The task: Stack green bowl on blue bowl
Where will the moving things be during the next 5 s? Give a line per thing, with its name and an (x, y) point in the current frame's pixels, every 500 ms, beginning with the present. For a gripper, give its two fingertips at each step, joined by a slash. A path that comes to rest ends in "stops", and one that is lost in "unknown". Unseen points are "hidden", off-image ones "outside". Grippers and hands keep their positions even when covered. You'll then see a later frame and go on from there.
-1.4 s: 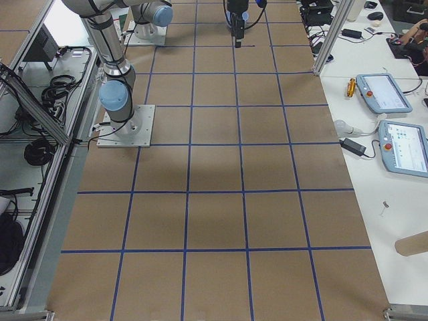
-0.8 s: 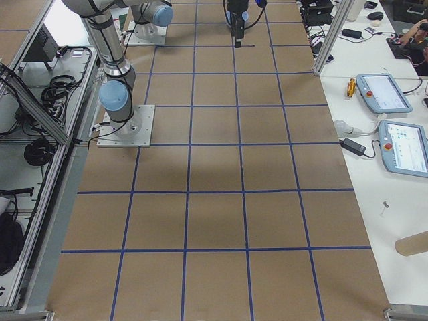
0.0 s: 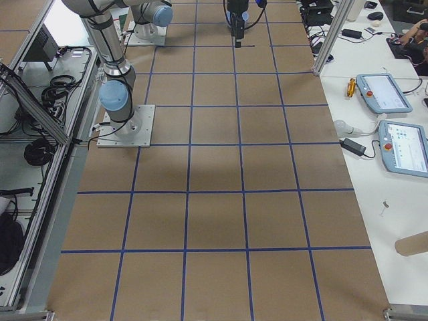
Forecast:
robot's left gripper: outside outside outside outside outside outside outside outside (220, 5)/(220, 5) (221, 6)/(220, 6) (228, 3)/(217, 3)

